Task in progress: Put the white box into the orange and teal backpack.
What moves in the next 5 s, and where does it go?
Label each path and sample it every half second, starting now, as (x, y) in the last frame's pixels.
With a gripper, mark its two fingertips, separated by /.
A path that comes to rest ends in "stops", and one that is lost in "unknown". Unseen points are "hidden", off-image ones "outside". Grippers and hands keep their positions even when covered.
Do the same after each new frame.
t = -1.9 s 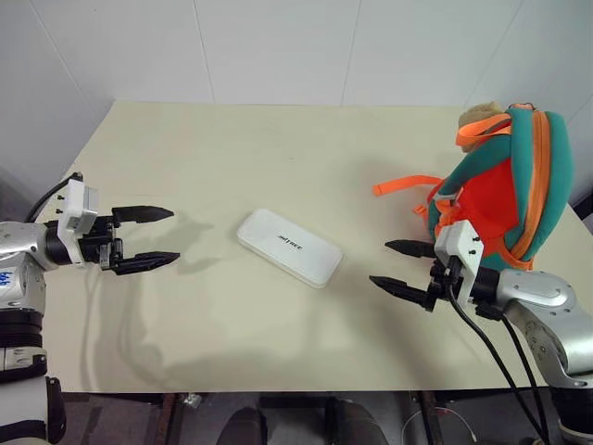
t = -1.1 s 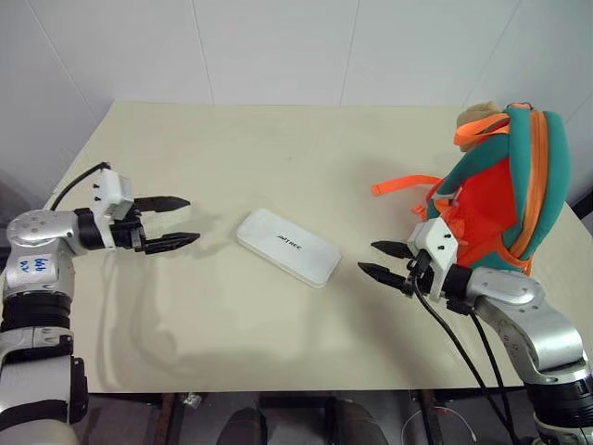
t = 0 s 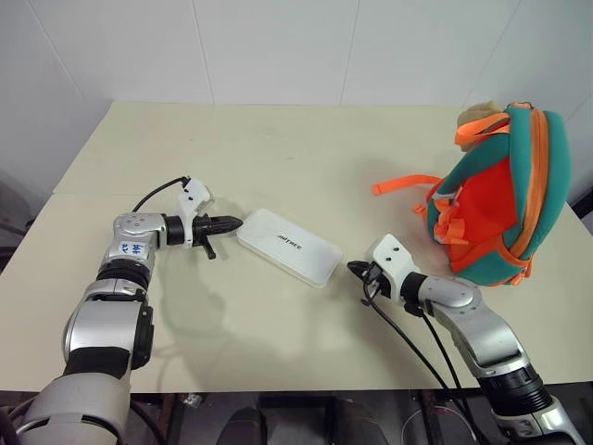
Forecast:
white plastic box: (289, 248) (289, 248) (285, 246) (284, 245) (283, 248) (287, 262) (306, 284) (313, 293) (317, 295) (309, 296) (309, 296)
left gripper: (243, 222)/(243, 223) (244, 220)/(244, 222) (243, 216)/(243, 219) (231, 208)/(231, 210) (237, 225)/(237, 228) (233, 249)/(233, 253) (247, 286)/(247, 290) (253, 300)/(253, 304) (257, 297)/(257, 300) (241, 297)/(241, 299) (220, 263)/(226, 275)
right gripper: (347, 263)/(347, 266) (335, 265)/(335, 268) (332, 264)/(332, 266) (331, 262)/(331, 264) (332, 261)/(332, 263) (341, 266)/(341, 269) (361, 275)/(361, 278) (368, 279)/(368, 281) (372, 280)/(372, 283) (365, 285)/(365, 287) (403, 268)/(397, 284)

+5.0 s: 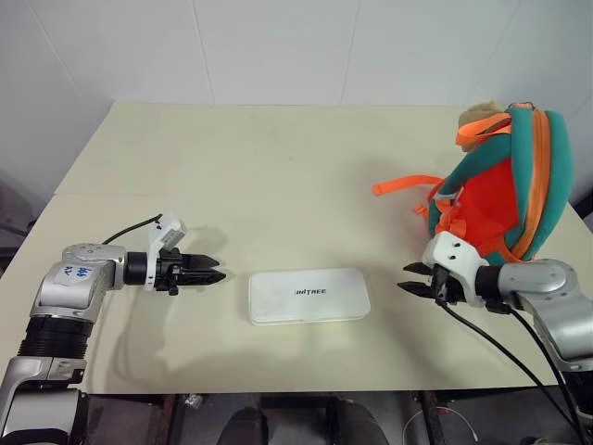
white plastic box: (309, 296) (309, 296) (309, 296) (309, 296) (309, 296) (309, 293) (307, 288) (310, 284) (298, 260) (282, 238) (283, 236)
left gripper: (220, 263)/(226, 275) (216, 259)/(229, 284) (216, 271)/(229, 299) (233, 283)/(246, 302) (249, 294)/(263, 304) (262, 294)/(275, 295) (266, 284)/(277, 280) (266, 280)/(276, 276) (253, 258)/(262, 254) (236, 241)/(244, 235) (236, 240)/(243, 233)
right gripper: (403, 268)/(397, 284) (409, 261)/(392, 290) (400, 254)/(383, 283) (391, 255)/(375, 285) (382, 257)/(368, 287) (378, 259)/(365, 290) (376, 260)/(364, 291) (378, 259)/(367, 290) (380, 253)/(364, 283) (422, 217)/(391, 235) (459, 193)/(418, 201)

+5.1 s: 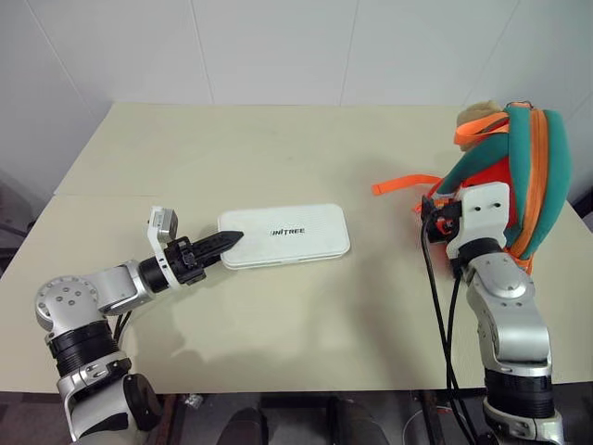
white plastic box: (284, 236) (289, 238) (288, 240) (276, 238) (251, 226) (224, 209) (217, 200) (200, 173) (199, 162) (229, 202) (271, 228)
orange and teal backpack: (504, 197) (501, 194) (496, 191) (483, 187) (455, 184) (425, 191) (385, 226) (372, 249) (372, 241) stops
beige plush keychain: (480, 126) (478, 123) (473, 121) (448, 124) (393, 138) (340, 160) (300, 226) (302, 275) (308, 261) (310, 265) (305, 266)
left gripper: (236, 240)/(244, 234) (241, 241)/(249, 234) (240, 243)/(249, 237) (229, 240)/(238, 234) (206, 227)/(214, 221) (183, 210)/(189, 204) (173, 201)/(180, 196) (144, 178)/(153, 174) (127, 167)/(138, 170) (159, 192)/(170, 208) (215, 203)/(220, 229)
right gripper: (466, 189)/(423, 196) (474, 159)/(434, 163) (479, 144)/(445, 146) (440, 148)/(427, 150) (379, 163)/(370, 167) (336, 190)/(331, 195) (332, 257)/(330, 266) (357, 308)/(358, 319) (354, 289)/(355, 300) (353, 286)/(352, 295) (348, 284)/(346, 291)

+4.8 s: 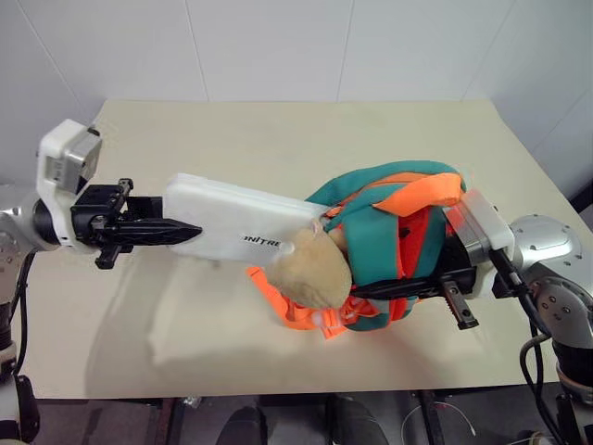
white plastic box: (258, 224) (289, 234) hidden hidden hidden hidden hidden hidden hidden hidden hidden
orange and teal backpack: (376, 241) (372, 236) (373, 238) (374, 239) (373, 236) (371, 234) (370, 235) (370, 236) (369, 236) (360, 234) (355, 232)
beige plush keychain: (309, 268) (300, 263) (297, 255) (294, 249) (295, 249) (293, 247) (293, 248) (298, 251) (300, 256) (299, 265) (299, 265)
left gripper: (196, 205)/(203, 230) (244, 201)/(246, 227) (281, 209)/(281, 232) (314, 216)/(311, 239) (302, 199)/(300, 235) (258, 183)/(258, 226) (261, 190)/(268, 234) (292, 209)/(308, 255) (300, 221)/(318, 272) (294, 236)/(305, 270) (287, 233)/(296, 267)
right gripper: (352, 286)/(349, 293) (342, 281)/(341, 289) (337, 279)/(336, 287) (333, 278)/(332, 285) (332, 277)/(331, 283) (331, 277)/(331, 282) (331, 277)/(331, 283) (331, 277)/(331, 282) (330, 276)/(330, 281) (327, 275)/(327, 279) (326, 271)/(326, 275)

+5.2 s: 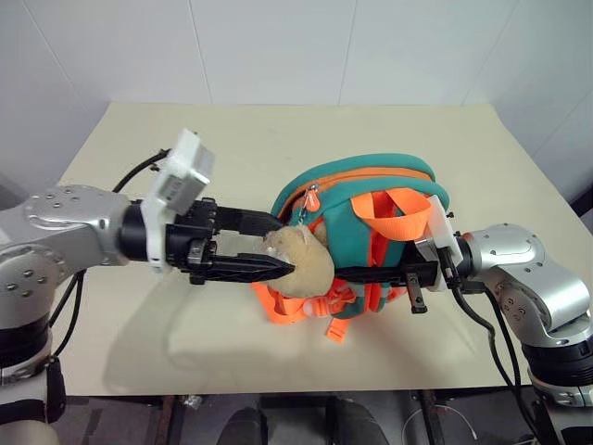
orange and teal backpack: (356, 232) (354, 230) (354, 229) (354, 229) (352, 228) (350, 228) (347, 229) (334, 225) (333, 225) (335, 226) (340, 229)
beige plush keychain: (298, 261) (296, 259) (297, 256) (298, 257) (298, 255) (271, 247) (238, 238) (190, 245) (202, 262) (220, 274) (225, 270)
left gripper: (284, 226)/(296, 268) (284, 239)/(290, 285) (274, 211)/(287, 270) (289, 227)/(305, 284) (296, 239)/(315, 297) (268, 234)/(288, 280) (230, 229)/(251, 265) (184, 232)/(197, 267) (204, 251)/(203, 281) (219, 266)/(216, 289) (230, 251)/(226, 284)

